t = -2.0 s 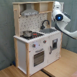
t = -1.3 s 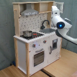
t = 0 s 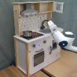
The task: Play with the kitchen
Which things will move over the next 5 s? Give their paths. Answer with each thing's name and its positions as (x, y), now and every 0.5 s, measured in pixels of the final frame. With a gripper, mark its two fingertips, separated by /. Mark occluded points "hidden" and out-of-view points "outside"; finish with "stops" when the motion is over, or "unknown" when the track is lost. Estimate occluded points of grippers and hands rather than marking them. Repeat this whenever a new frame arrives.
gripper: (49, 23)/(51, 28) (48, 28)/(51, 32) (47, 34)/(51, 37) (46, 39)/(51, 40) (46, 42)/(52, 42) (48, 43)/(53, 42) (49, 43)/(54, 42) (49, 42)/(54, 41) (49, 42)/(54, 41) (48, 42)/(52, 41) (47, 42)/(52, 40)

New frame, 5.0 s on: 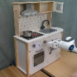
gripper: (47, 42)/(52, 40) (46, 42)/(50, 40) (44, 42)/(48, 40) (44, 42)/(46, 41) (45, 41)/(45, 41) stops

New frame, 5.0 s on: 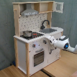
gripper: (45, 41)/(45, 41) (45, 41)/(45, 41) (44, 41)/(45, 42) (44, 39)/(45, 44) (44, 40)/(45, 45) (44, 42)/(45, 47) (44, 42)/(46, 47) (45, 41)/(46, 47) (45, 43)/(45, 49) (45, 45)/(45, 51) (46, 46)/(46, 52)

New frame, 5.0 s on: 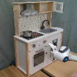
white oven door with window: (39, 59) (39, 59) (39, 59) (40, 59) (41, 60) (41, 61) (42, 62) (43, 63) stops
gripper: (46, 46)/(46, 52) (43, 46)/(44, 52) (42, 47)/(42, 52) (43, 50)/(43, 50) (44, 51)/(44, 51) (45, 52)/(45, 52) (46, 53)/(46, 53) (47, 54)/(47, 54) (47, 55)/(47, 55) (47, 53)/(47, 56) (48, 51)/(47, 57)

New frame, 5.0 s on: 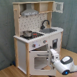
gripper: (48, 51)/(47, 57) (46, 52)/(46, 58) (45, 52)/(46, 57) (44, 50)/(46, 55) (44, 47)/(46, 52) (44, 42)/(46, 47) (44, 38)/(47, 43) (44, 34)/(48, 39) (45, 31)/(50, 36) (47, 28)/(52, 33) (49, 27)/(55, 32)

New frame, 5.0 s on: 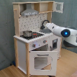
gripper: (49, 27)/(55, 32) (52, 28)/(58, 32) (55, 30)/(61, 33) (56, 33)/(63, 36) (56, 36)/(63, 38) (55, 39)/(62, 40) (53, 40)/(60, 41) (52, 42)/(58, 42) (50, 43)/(56, 44) (49, 46)/(55, 46) (50, 49)/(56, 49)

